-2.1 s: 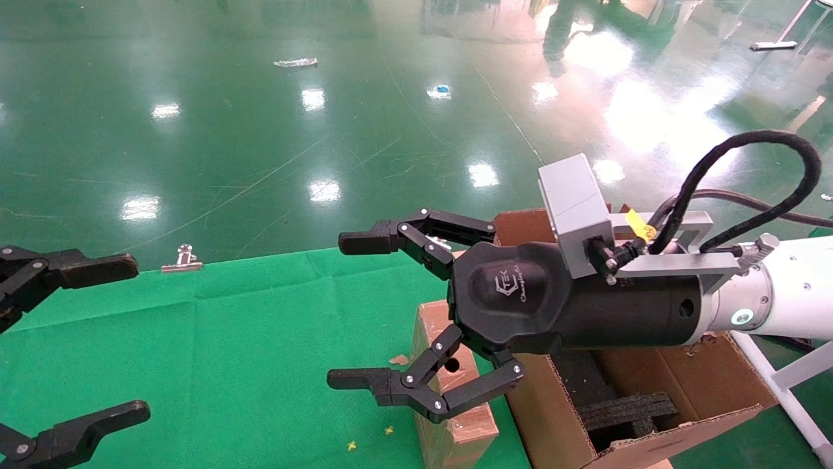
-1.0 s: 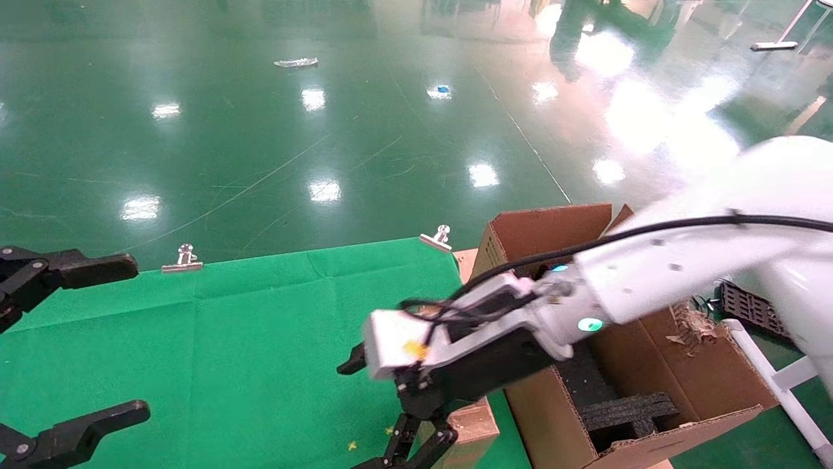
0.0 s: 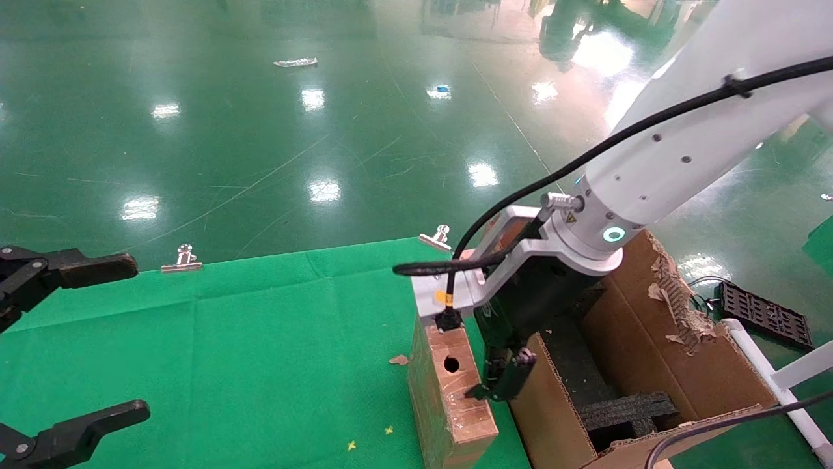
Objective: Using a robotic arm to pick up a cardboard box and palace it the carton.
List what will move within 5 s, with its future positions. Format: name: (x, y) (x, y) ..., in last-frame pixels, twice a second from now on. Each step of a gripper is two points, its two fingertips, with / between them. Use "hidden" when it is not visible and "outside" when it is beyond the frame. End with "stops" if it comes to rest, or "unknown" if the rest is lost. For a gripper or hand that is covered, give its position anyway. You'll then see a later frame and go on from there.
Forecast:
small brown cardboard box: (450, 388) (450, 388) (450, 388) (450, 388) (455, 387) (456, 385) (479, 339) (561, 171) (633, 234) (653, 315) (651, 327)
robot's left gripper: outside/(30, 329) outside/(30, 329) outside/(30, 329) outside/(30, 329) outside/(32, 330) (51, 454)/(46, 339) (69, 414)/(66, 363) (72, 393)/(71, 380) (72, 390)/(72, 383) (72, 402)/(70, 372) (61, 437)/(55, 348)
robot's right gripper: (461, 395)/(443, 331) (477, 392)/(467, 329) (439, 376)/(471, 335) (428, 390)/(466, 356) (436, 403)/(472, 369) (446, 402)/(471, 378) (444, 330)/(454, 320) (536, 181)/(544, 176) (627, 244)/(635, 241) (653, 304)/(661, 302) (655, 330)/(663, 328)

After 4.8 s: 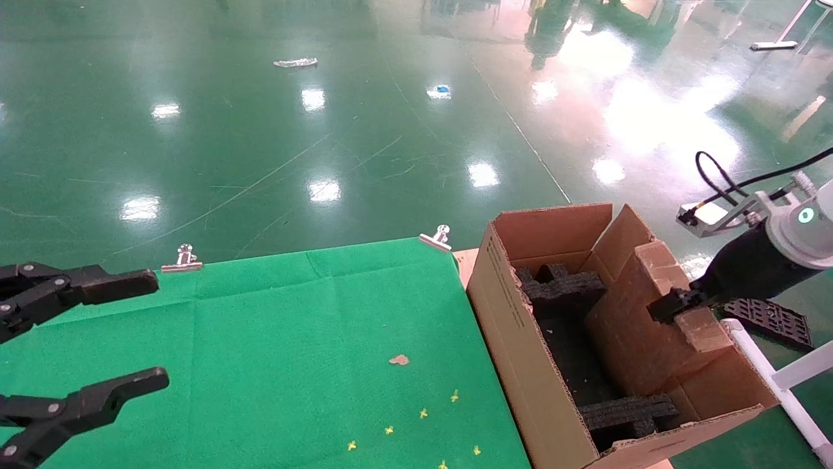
small brown cardboard box: (656, 322) (640, 336) (635, 342) (634, 344) (634, 345) (611, 352) stops
robot's left gripper: (67, 423)/(62, 356) (47, 460)/(42, 337) outside/(30, 330) stops
robot's right gripper: (658, 322)/(666, 320) (644, 346)/(651, 344) (629, 355)/(636, 352) (631, 353)/(642, 350) (623, 340)/(646, 333) (609, 256)/(645, 243) (595, 173)/(634, 154) (497, 208)/(526, 184) (413, 249)/(435, 215) (363, 291)/(379, 236) (347, 362)/(353, 266)

